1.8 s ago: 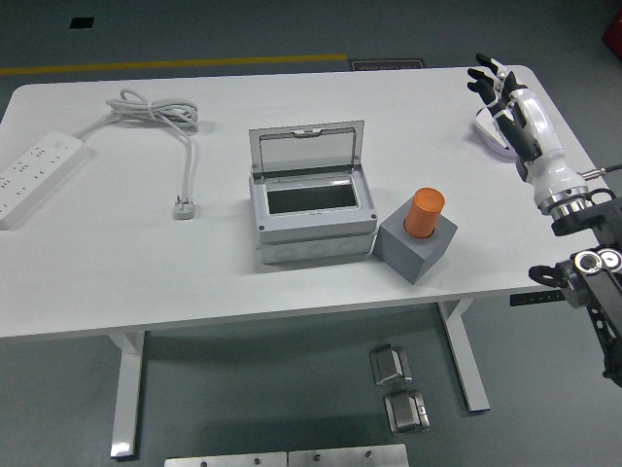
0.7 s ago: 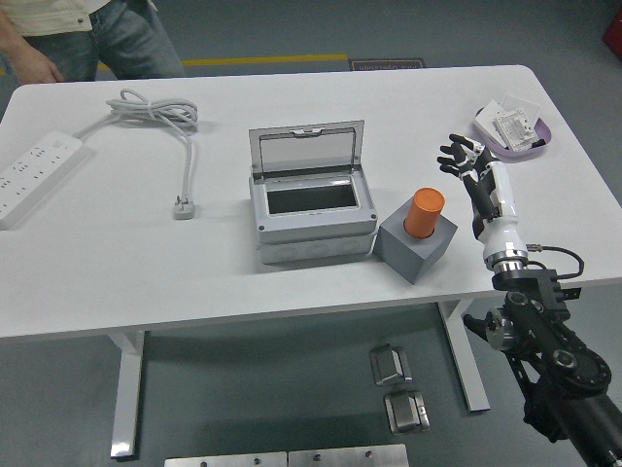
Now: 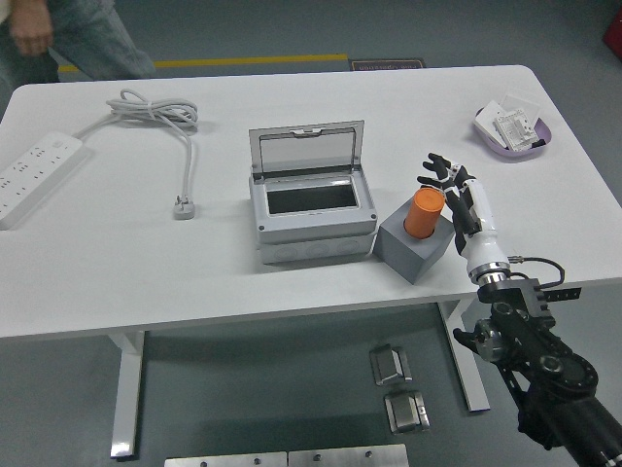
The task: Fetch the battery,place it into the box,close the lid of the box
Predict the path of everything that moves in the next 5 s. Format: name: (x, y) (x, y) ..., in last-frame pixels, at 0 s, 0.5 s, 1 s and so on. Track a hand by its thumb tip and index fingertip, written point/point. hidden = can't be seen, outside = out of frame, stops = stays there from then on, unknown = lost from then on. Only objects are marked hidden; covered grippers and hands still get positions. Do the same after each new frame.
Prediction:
white and black robot hand: (437, 164)/(430, 155) (428, 170)/(419, 161) (410, 182)/(418, 167) (406, 191)/(417, 169) (406, 194)/(422, 165) (405, 196)/(423, 164) (412, 197)/(414, 175) (411, 197)/(410, 180) (410, 197)/(408, 182) (410, 196)/(407, 183) (411, 191)/(407, 177)
human hand on the left: (49, 43)/(41, 53) (37, 34)/(31, 46) (88, 49)/(87, 60) (179, 47)/(174, 56) (166, 66)/(163, 75) (213, 74)/(208, 83) (260, 83)/(253, 108) (267, 84)/(263, 115) (266, 82)/(265, 111) (265, 80)/(266, 105) (259, 88)/(259, 118)
human hand on the right: outside outside outside (253, 21)/(258, 26) (267, 61)/(276, 64) (288, 63)/(296, 68) (335, 81)/(353, 117) (336, 83)/(351, 125) (332, 84)/(341, 121) (336, 86)/(341, 119) (325, 74)/(333, 102)

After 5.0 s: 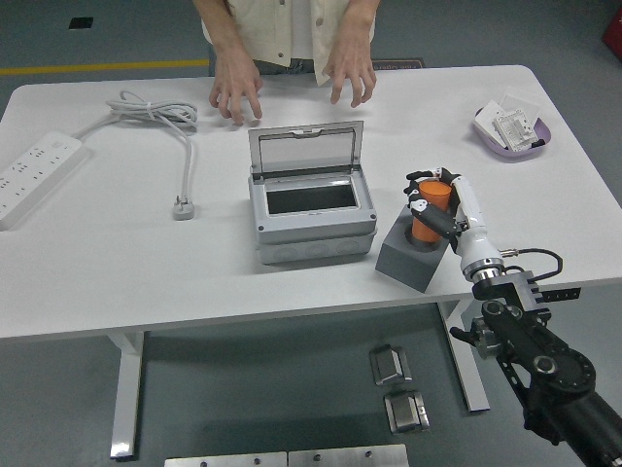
orange cylindrical battery: (431, 211) (430, 195) (433, 145) (438, 124) (424, 121) (387, 136) (370, 152) (379, 161) (354, 165) (330, 173) (314, 183)
white and black robot hand: (411, 191)/(407, 177) (408, 173)/(404, 161) (407, 129)/(403, 108) (408, 113)/(402, 93) (392, 113)/(386, 96) (357, 129)/(349, 115) (340, 145)/(332, 136) (350, 161)/(342, 152) (327, 169)/(317, 158) (304, 181)/(294, 168) (287, 195)/(277, 180)
human hand on the left: (259, 88)/(259, 118) (261, 87)/(262, 116) (272, 85)/(277, 108) (273, 86)/(279, 107) (271, 90)/(277, 112) (269, 97)/(277, 120) stops
human hand on the right: (325, 74)/(333, 102) (328, 77)/(335, 107) (328, 80)/(335, 107) (328, 83)/(338, 112) (329, 88)/(342, 117) (331, 92)/(342, 119) stops

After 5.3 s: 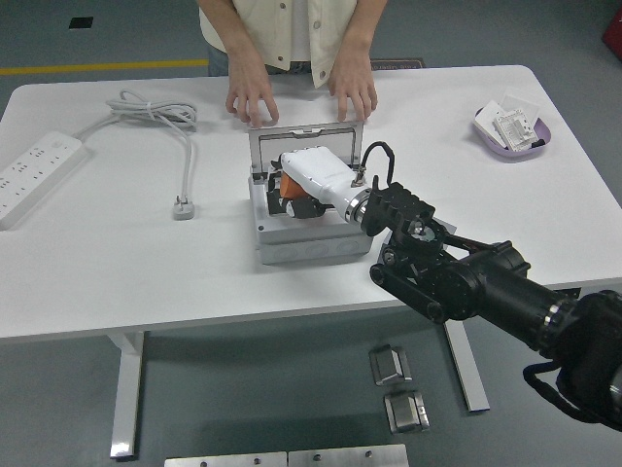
orange cylindrical battery: (308, 189) (304, 187) (312, 184) (316, 182) (315, 183) (315, 186) (314, 195) (314, 204) (318, 205) (329, 203) (341, 201)
white and black robot hand: (283, 202)/(270, 188) (279, 201)/(267, 188) (286, 197)/(275, 183) (289, 195)/(278, 181) (287, 196)/(276, 182) (287, 198)/(274, 180) (287, 200)/(269, 176) (280, 194)/(265, 166) (291, 158)/(282, 129) (322, 122)/(317, 91) (329, 132)/(328, 104)
human hand on the left: (270, 97)/(276, 121) (270, 97)/(276, 121) (270, 97)/(276, 121) (270, 97)/(276, 121) (270, 97)/(276, 121) (270, 97)/(276, 121) (270, 97)/(276, 121) (270, 97)/(276, 121) (275, 100)/(278, 123) (283, 112)/(280, 138) (285, 126)/(281, 162)
human hand on the right: (330, 93)/(342, 121) (330, 93)/(342, 121) (330, 93)/(342, 121) (330, 93)/(342, 121) (330, 93)/(342, 121) (330, 93)/(342, 121) (330, 93)/(342, 121) (330, 93)/(342, 121) (326, 97)/(338, 121) (318, 108)/(329, 134) (314, 122)/(324, 159)

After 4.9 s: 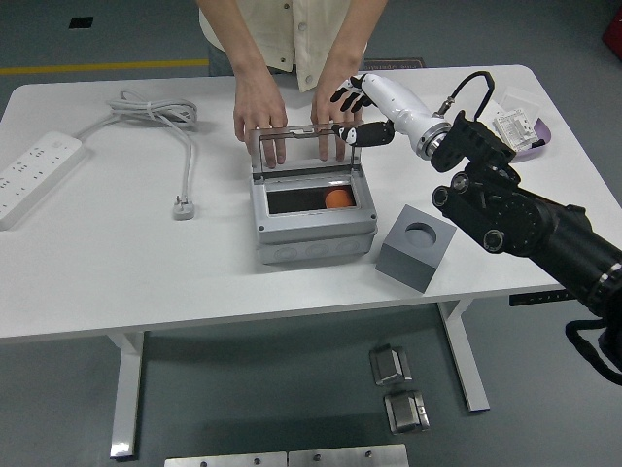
transparent hinged box lid: (306, 149) (306, 153) (307, 157) (308, 172) (311, 192) stops
white and black robot hand: (333, 127)/(331, 99) (313, 151)/(313, 122) (302, 161)/(301, 130) (297, 183)/(292, 150) (298, 199)/(286, 164) (308, 194)/(300, 158) (334, 167)/(336, 131) (405, 115)/(418, 78) (495, 123)/(515, 91) (526, 121)/(547, 94) (532, 121)/(552, 95)
human hand on the left: (285, 126)/(281, 162) (284, 126)/(282, 162) (283, 125)/(282, 161) (283, 123)/(282, 159) (271, 106)/(264, 142) (207, 41)/(195, 60) outside outside outside outside outside
human hand on the right: (314, 122)/(324, 159) (316, 123)/(324, 159) (316, 121)/(325, 157) (317, 118)/(324, 149) (311, 116)/(316, 138) (272, 107)/(287, 116) outside outside outside outside outside

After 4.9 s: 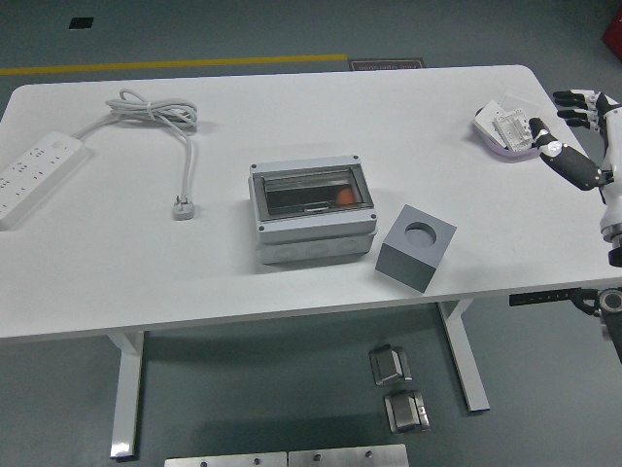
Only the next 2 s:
white and black robot hand: (534, 121)/(554, 94) (526, 122)/(544, 98) (525, 117)/(539, 96) (545, 99)/(540, 82) (564, 84)/(542, 70)

